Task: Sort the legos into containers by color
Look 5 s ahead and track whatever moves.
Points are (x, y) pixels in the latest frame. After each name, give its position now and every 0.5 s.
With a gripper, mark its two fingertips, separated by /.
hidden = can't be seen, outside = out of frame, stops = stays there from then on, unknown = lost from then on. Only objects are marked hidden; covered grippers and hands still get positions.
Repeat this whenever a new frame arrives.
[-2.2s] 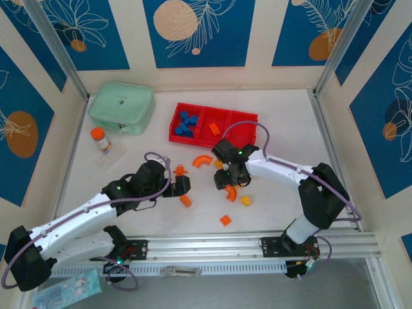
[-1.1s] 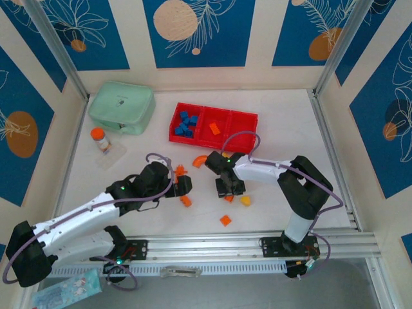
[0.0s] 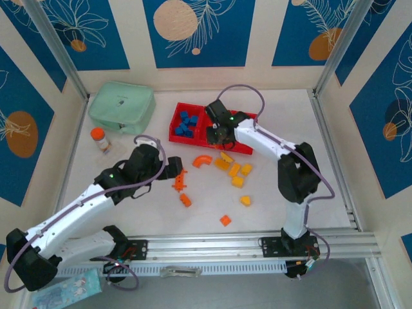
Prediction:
orange curved lego: (218, 137) (220, 121) (218, 125) stops
orange curved lego: (202, 161) (202, 161) (202, 161) (202, 161) (202, 161) (202, 161) (202, 161) (201, 162) (200, 174) (195, 176) (192, 178)
robot's left gripper: (154, 165)/(177, 162) (154, 159)/(177, 156) (154, 159)/(176, 155) (154, 168)/(175, 165) (157, 179)/(178, 175) (155, 177)/(176, 171) (150, 178)/(171, 172) stops
robot's right gripper: (213, 139)/(220, 139) (215, 118)/(224, 117) (213, 125)/(227, 123) (215, 150)/(231, 146) (217, 173)/(233, 169) (204, 169)/(218, 162) (196, 163)/(210, 153) (193, 167)/(206, 157) (194, 178)/(208, 168) (193, 181)/(212, 171) (191, 180)/(211, 172)

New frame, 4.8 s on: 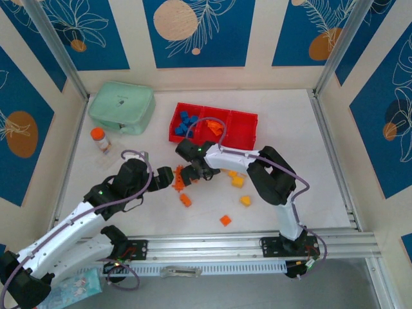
orange curved lego: (192, 178) (192, 178) (201, 157) (209, 136) (212, 132) hidden (212, 134) stops
long orange lego with axles: (180, 178) (180, 178) (180, 178) (180, 178) (180, 178) (180, 178) (180, 178) (180, 178) (180, 178) (182, 169) (203, 136)
robot's left gripper: (148, 178)/(169, 172) (147, 179)/(169, 173) (148, 179)/(170, 174) (158, 169)/(180, 165) (161, 165)/(182, 161) (149, 172)/(171, 168) (139, 183)/(161, 178) (136, 186)/(158, 180) (136, 187)/(158, 181) (136, 186)/(158, 181) (146, 176)/(169, 171)
robot's right gripper: (191, 180)/(211, 171) (192, 179)/(210, 172) (194, 164)/(212, 157) (207, 121)/(225, 117) (204, 122)/(224, 115) (196, 144)/(217, 138) (180, 167)/(202, 165) (173, 175)/(189, 173) (175, 178)/(185, 177) (178, 172)/(184, 172) (201, 131)/(206, 131)

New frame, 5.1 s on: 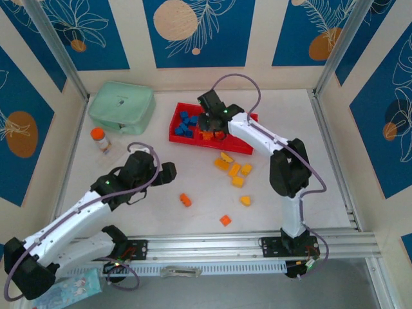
small orange lego brick: (185, 200) (185, 200) (185, 200) (185, 200) (185, 200) (185, 200) hidden hidden hidden (216, 128) hidden
robot's left gripper: (149, 173)/(171, 168) (153, 167)/(176, 163) (152, 166)/(174, 161) (145, 170)/(166, 165) (135, 185)/(157, 179) (129, 191)/(151, 184) (129, 192)/(150, 184) (130, 191)/(152, 184) (138, 181)/(160, 175) (150, 170)/(172, 166) (153, 168)/(175, 163)
robot's right gripper: (205, 125)/(210, 125) (208, 120)/(214, 120) (209, 120)/(222, 120) (195, 140)/(212, 136) (180, 189)/(197, 179) (177, 205)/(192, 196) (186, 201)/(192, 197) (188, 198)/(192, 196) (199, 159)/(203, 158) (211, 126)/(215, 125) (210, 121)/(221, 119)

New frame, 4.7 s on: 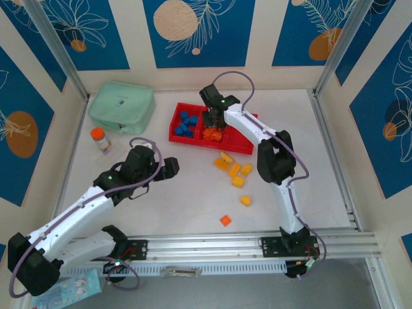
square orange lego: (225, 220) (225, 220) (225, 220) (225, 220) hidden hidden hidden hidden hidden hidden (220, 131)
robot's left gripper: (152, 168)/(174, 163) (154, 168)/(175, 163) (155, 177)/(175, 174) (166, 191)/(185, 193) (166, 191)/(185, 192) (165, 190)/(185, 191) (162, 183)/(183, 185) (159, 172)/(182, 172) (160, 168)/(183, 167) (165, 171)/(187, 171) (173, 178)/(193, 180)
robot's right gripper: (211, 123)/(217, 123) (210, 127)/(223, 125) (214, 171)/(229, 166) (220, 218)/(235, 209) (222, 224)/(233, 218) (222, 223)/(229, 219) (218, 191)/(224, 189) (212, 140)/(218, 139) (212, 125)/(225, 124) (221, 145)/(237, 144) (241, 178)/(259, 179)

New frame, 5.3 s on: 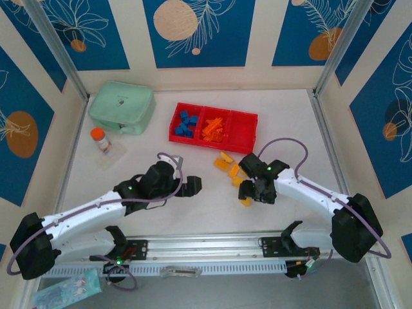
rounded yellow lego: (245, 201) (245, 201) (247, 201) hidden hidden hidden hidden (233, 142) stops
robot's left gripper: (180, 181)/(200, 182) (182, 181)/(202, 182) (181, 181)/(201, 181) (180, 175)/(201, 177) (176, 163)/(196, 162) (174, 162)/(194, 159) (174, 161)/(194, 159) (176, 170)/(195, 169) (182, 177)/(201, 177) stops
robot's right gripper: (246, 196)/(264, 198) (240, 201)/(253, 202) (242, 199)/(249, 199) (237, 173)/(244, 173) (236, 135)/(243, 136) (235, 130)/(244, 131) (236, 127)/(248, 129) (236, 154)/(253, 155) (231, 181)/(252, 182) (232, 179)/(248, 181) (235, 179)/(245, 180)

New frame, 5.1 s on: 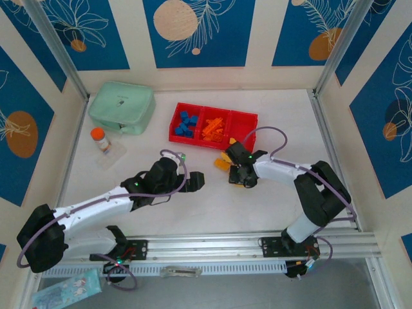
square yellow lego: (239, 182) (240, 155) (241, 135) hidden hidden (238, 130) (238, 130) (238, 130) (238, 130) (238, 130) hidden
small yellow lego brick: hidden hidden (247, 169) (247, 169) (247, 169) (247, 169) (247, 169) (247, 167) hidden (241, 137) hidden
robot's left gripper: (183, 178)/(202, 178) (186, 168)/(206, 168) (184, 161)/(205, 160) (185, 159)/(205, 158) (184, 160)/(203, 160) (187, 170)/(207, 171) (190, 171)/(209, 173) (190, 171)/(209, 173) (190, 160)/(210, 162) (185, 155)/(205, 156) (185, 156)/(205, 156)
robot's right gripper: (236, 179)/(245, 180) (240, 152)/(249, 153) (238, 130)/(247, 131) (236, 126)/(248, 128) (239, 137)/(254, 140) (240, 165)/(257, 170) (241, 168)/(252, 171) (245, 166)/(251, 168) (243, 130)/(249, 131) (239, 131)/(248, 133) (237, 127)/(251, 129)

